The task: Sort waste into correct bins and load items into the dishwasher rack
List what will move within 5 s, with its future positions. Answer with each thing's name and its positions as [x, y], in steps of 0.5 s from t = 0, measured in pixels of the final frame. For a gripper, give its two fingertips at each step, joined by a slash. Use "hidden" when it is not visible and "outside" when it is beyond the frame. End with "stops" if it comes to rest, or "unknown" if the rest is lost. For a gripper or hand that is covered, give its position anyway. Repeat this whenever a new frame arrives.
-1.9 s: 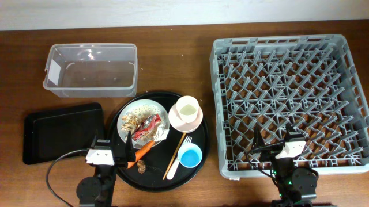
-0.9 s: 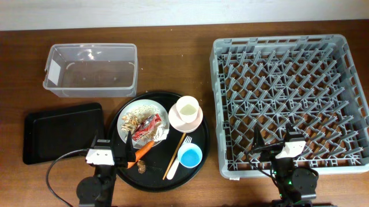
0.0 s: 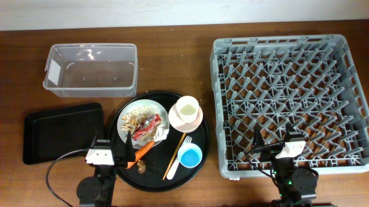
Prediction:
red wrapper: [146, 127] [146, 127] [148, 127] [150, 124] [129, 58] [123, 73] [121, 75] [121, 75] [121, 75] [121, 75] hidden
robot's left gripper: [98, 131]/[129, 131] [96, 133]/[128, 135] [118, 130]/[145, 129] [141, 135]/[143, 135] [121, 77]/[121, 77] [112, 82]/[131, 81] [151, 135]/[165, 137] [158, 139]/[158, 139] [122, 77]/[122, 77] [104, 69]/[127, 68] [134, 81]/[154, 82]
robot's right gripper: [256, 126]/[286, 124] [263, 131]/[294, 130] [256, 134]/[286, 135] [254, 135]/[283, 136] stops

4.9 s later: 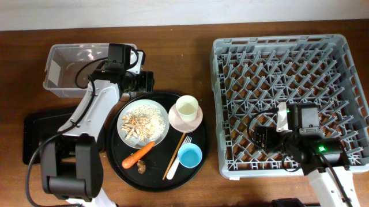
white cup: [187, 109] [187, 109] [190, 108] [201, 103] [213, 106] [221, 110] [269, 95] [327, 116] [334, 122] stops
blue cup: [190, 155] [190, 155] [190, 155] [190, 155] [190, 155] [190, 155] [190, 155] [190, 155] [190, 155] [188, 155] [195, 135]
robot's left gripper: [134, 81]/[154, 82] [150, 92]/[170, 95] [177, 110]/[181, 110] [163, 92]/[163, 92] [209, 106]/[209, 106] [210, 107]/[211, 107] [141, 106]/[162, 106] [137, 106]/[158, 106] [138, 109]/[159, 109] [165, 154]/[184, 160] [172, 114]/[172, 114]
robot's right gripper: [254, 135]/[283, 137] [254, 135]/[283, 137] [254, 136]/[284, 137] [262, 115]/[290, 120] [223, 132]/[230, 108] [221, 127]/[225, 110] [262, 108]/[278, 106] [332, 119]/[346, 130] [304, 104]/[326, 122] [263, 112]/[290, 116] [263, 110]/[290, 113]

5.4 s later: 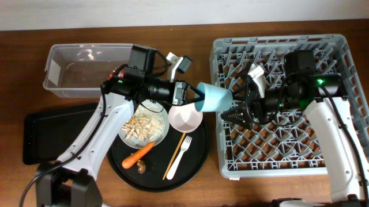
blue cup: [213, 98] [215, 99] [237, 90] [283, 91] [321, 105] [312, 106] stops
pink bowl: [186, 117] [186, 117] [186, 117] [186, 117] [186, 117] [186, 117] [186, 117] [204, 89] [281, 57] [324, 54] [299, 59]
robot's left gripper: [204, 96]/[204, 96] [208, 98]/[208, 98] [205, 96]/[207, 98] [154, 114]/[174, 115] [149, 114]/[169, 115] [148, 114]/[170, 115] [115, 121]/[137, 112] stops
robot's right gripper: [222, 116]/[229, 96] [214, 115]/[216, 95] [214, 111]/[216, 96] [297, 91]/[313, 94] [307, 101]/[336, 113] [282, 99]/[306, 111] [189, 105]/[204, 97] [200, 110]/[200, 110] [327, 42]/[327, 42] [298, 59]/[307, 58] [289, 67]/[324, 72]

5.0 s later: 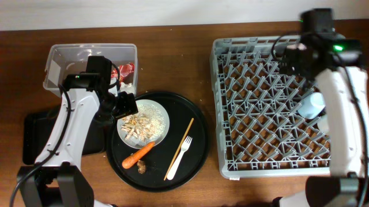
wooden chopstick: [179, 149] [179, 149] [179, 149] [178, 149] [176, 148] [178, 134] [215, 100] [224, 115] [225, 126] stops
white plastic fork: [179, 158] [179, 158] [179, 158] [179, 158] [179, 158] [179, 158] [179, 158] [179, 158] [179, 158] [179, 158] [190, 147]
robot's left gripper: [114, 121]/[137, 112] [143, 129]/[167, 129] [166, 154]/[183, 161] [165, 147]/[179, 153] [171, 151]/[176, 153] [173, 148]/[174, 148] [221, 106]/[221, 106] [225, 115]/[238, 112] [165, 127]/[183, 127] [167, 156]/[184, 159] [176, 154]/[182, 156]
robot's right gripper: [289, 67]/[324, 72] [273, 110]/[307, 116] [267, 130]/[299, 136] [267, 130]/[299, 135] [267, 130]/[299, 135] [267, 130]/[299, 135] [291, 128]/[320, 144] stops

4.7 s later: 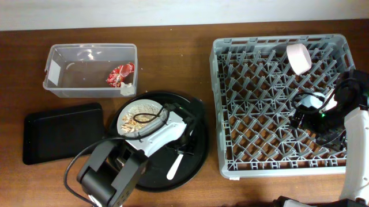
white plastic fork: [179, 158] [196, 139] [213, 121] [228, 111] [229, 118] stops
orange carrot: hidden hidden hidden hidden [137, 153] [137, 153] [137, 153] [139, 147] [138, 147] [100, 141] [77, 139]
brown food scrap: [141, 167] [140, 166] [139, 166] [138, 165] [138, 165] [138, 165] [138, 165] [143, 163] [147, 162] stops
grey plate with food crumbs: [143, 124] [144, 123] [146, 123] [147, 122] [147, 122] [147, 122] [147, 122] [148, 118] stops
robot's left gripper: [175, 151]/[190, 154] [178, 157]/[180, 157] [199, 123]/[199, 123] [229, 104]/[230, 104] [175, 111]/[186, 111] [125, 141]/[145, 142] [125, 155]/[147, 157] [128, 149]/[142, 150] [136, 151]/[141, 151] [77, 128]/[82, 124] [75, 147]/[87, 130]

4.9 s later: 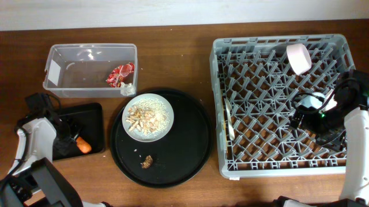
brown food scrap: [147, 162] [147, 162] [147, 162] [147, 165] hidden [70, 139] [70, 141] [71, 142] [71, 142] [70, 142] [68, 143]
grey plate with food crumbs: [148, 117] [148, 117] [148, 117] [147, 118] [147, 118] [147, 118] [147, 118] [147, 118] [147, 118] [144, 120] [136, 124]
round black tray: [161, 137] [161, 137] [161, 137] [161, 137] [161, 137] [161, 137] [161, 137] [161, 137] [161, 137] [159, 139] [155, 141]
robot's left gripper: [73, 145]/[83, 132] [111, 136]/[129, 126] [139, 159]/[156, 156] [148, 162]/[151, 162] [95, 129]/[97, 128] [66, 140]/[75, 131] [103, 126]/[115, 120] [167, 101]/[179, 99] [172, 115]/[183, 114] [170, 119]/[171, 119] [162, 122]/[162, 122]

